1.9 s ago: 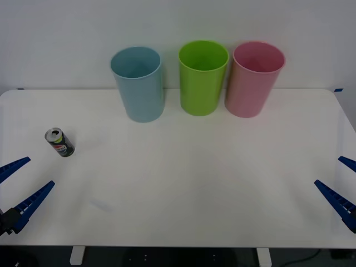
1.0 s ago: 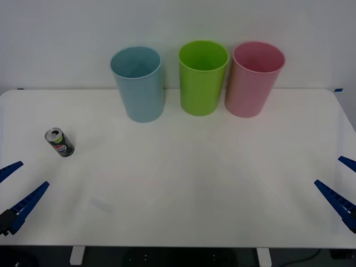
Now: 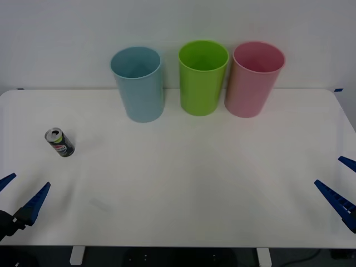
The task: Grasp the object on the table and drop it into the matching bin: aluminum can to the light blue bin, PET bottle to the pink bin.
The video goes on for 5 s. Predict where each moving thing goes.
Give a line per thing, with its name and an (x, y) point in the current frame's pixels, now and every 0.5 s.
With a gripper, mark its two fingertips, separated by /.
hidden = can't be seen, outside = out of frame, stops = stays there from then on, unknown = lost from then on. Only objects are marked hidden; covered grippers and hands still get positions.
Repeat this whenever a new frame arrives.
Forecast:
robot's left gripper: (46, 184)/(14, 176) (46, 183)/(12, 180) (49, 176)/(18, 175) (57, 166)/(26, 166) (63, 155)/(34, 156) (71, 147)/(42, 149) (75, 141)/(47, 143) (77, 138)/(49, 140) (69, 139)/(59, 139) (66, 139)/(64, 139) (63, 134)/(61, 134)

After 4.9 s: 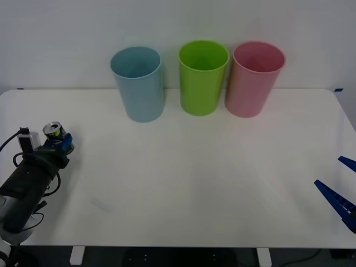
black Pepsi can: (58, 139) (55, 132) (57, 112) (58, 90) (79, 70) (101, 49) (117, 40) (125, 35) (130, 51) (135, 67) hidden
robot's left gripper: (64, 134)/(62, 134) (61, 127)/(59, 127) (63, 109)/(61, 109) (66, 83)/(65, 83) (85, 57)/(84, 57) (109, 43)/(107, 43) (124, 36)/(123, 36) (132, 31)/(130, 30) (135, 31)/(132, 31) (145, 32)/(121, 29) (141, 34)/(114, 31)

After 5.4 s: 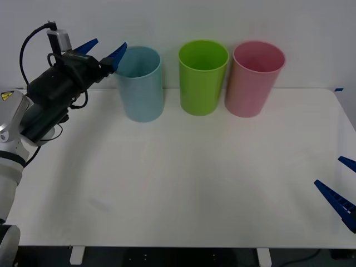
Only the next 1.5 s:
robot's left gripper: (121, 46)/(95, 42) (85, 71)/(61, 62) (49, 108)/(24, 95) (24, 145)/outside

